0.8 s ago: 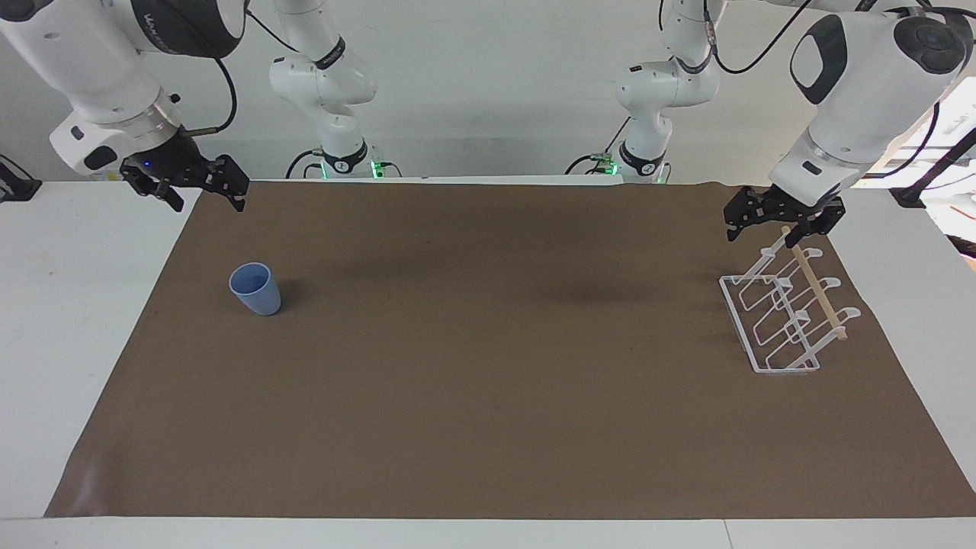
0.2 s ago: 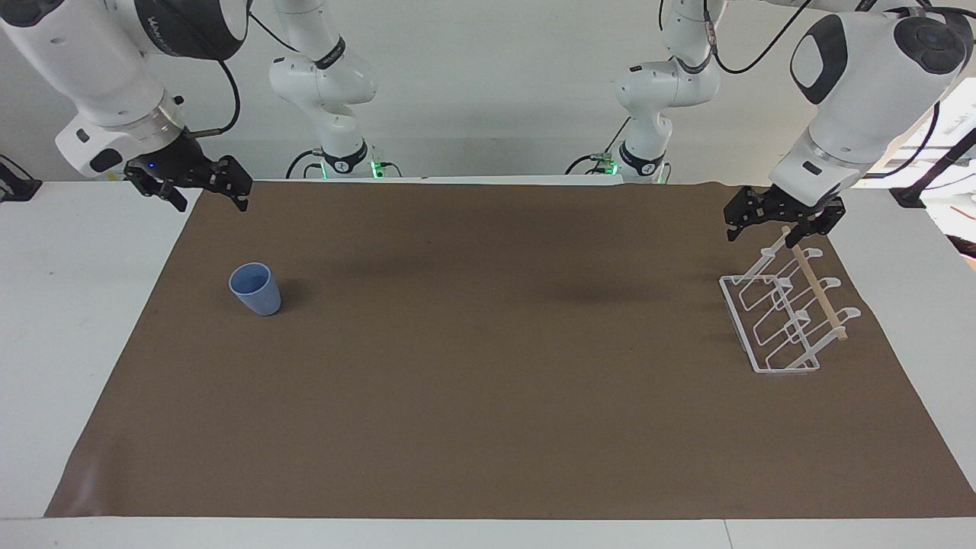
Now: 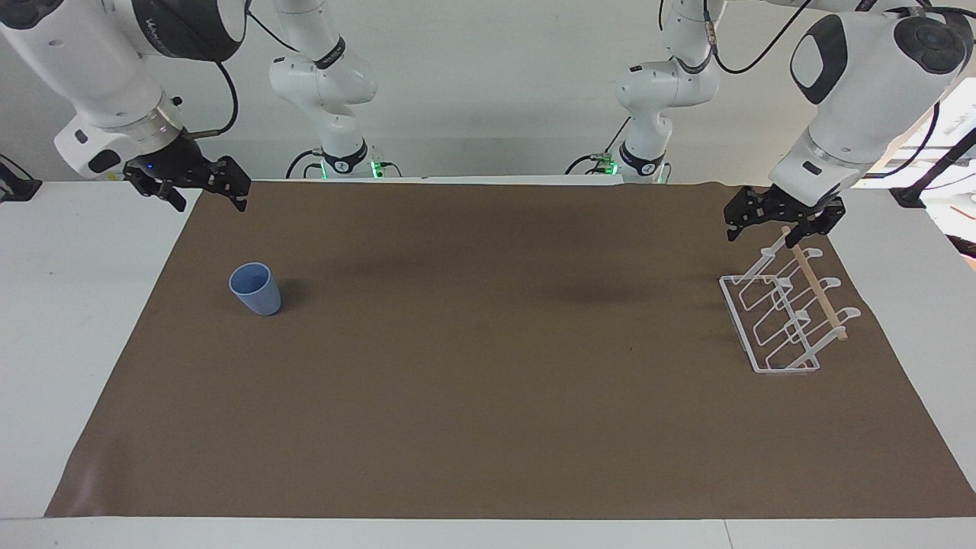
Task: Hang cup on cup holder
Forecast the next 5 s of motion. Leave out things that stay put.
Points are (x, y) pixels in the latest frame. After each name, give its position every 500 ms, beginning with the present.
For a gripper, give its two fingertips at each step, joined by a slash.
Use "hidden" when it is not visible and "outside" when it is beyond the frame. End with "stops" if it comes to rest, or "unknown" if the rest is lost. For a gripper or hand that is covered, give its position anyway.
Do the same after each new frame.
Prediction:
blue plastic cup: (256, 288) (256, 288) (256, 288) (259, 286) (294, 274) (372, 254) (473, 241) (498, 235) (507, 231) stops
robot's left gripper: (734, 236)/(788, 241) (727, 221)/(780, 227) (716, 217)/(766, 218) (697, 232)/(741, 226) (657, 247)/(681, 224) (604, 272)/(605, 240) (548, 251)/(548, 215) (531, 251)/(527, 211) (519, 262)/(516, 223) (523, 258)/(520, 228) (530, 258)/(526, 228)
robot's right gripper: (183, 208)/(239, 208) (187, 259)/(234, 257) (213, 285)/(254, 281) (234, 289)/(247, 286) (270, 279)/(271, 278) (367, 260)/(368, 259) (458, 247)/(459, 247) (486, 241)/(487, 240) (492, 238)/(493, 237) (496, 236)/(498, 235) (486, 242)/(496, 236)

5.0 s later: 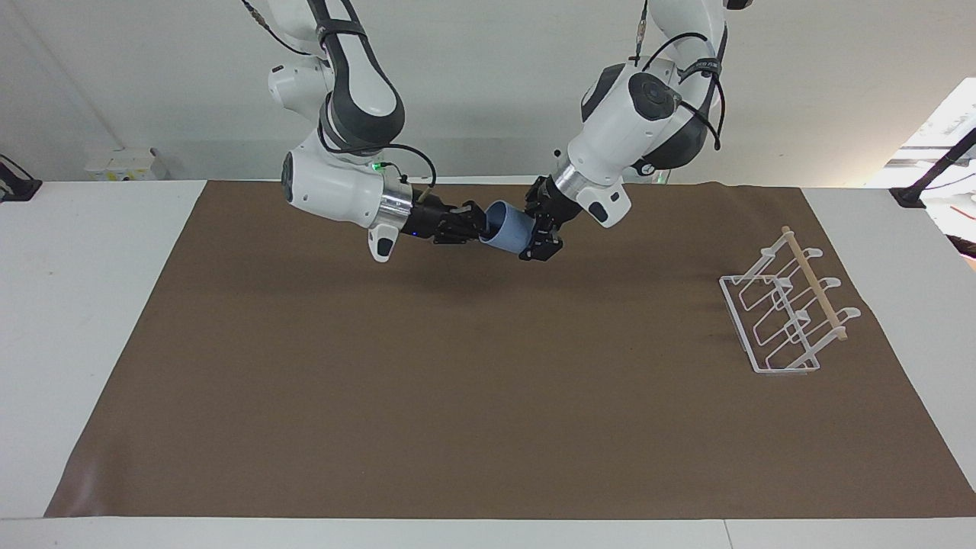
blue plastic cup: (511, 229) (577, 255) (689, 257) (795, 259) (825, 276) (815, 294) (813, 299) (788, 328) stops
robot's left gripper: (529, 258)/(525, 228) (600, 282)/(592, 252) (692, 287)/(686, 257) (838, 267)/(824, 235) (859, 288)/(841, 257) (847, 303)/(829, 273) (846, 306)/(828, 276) (845, 321)/(822, 282) (812, 302)/(787, 263) (815, 278)/(810, 232) (763, 282)/(781, 241)
robot's right gripper: (488, 241)/(497, 236) (351, 262)/(380, 248) (224, 236)/(270, 232) (188, 194)/(245, 195) (190, 191)/(247, 192) (186, 184)/(241, 185) stops

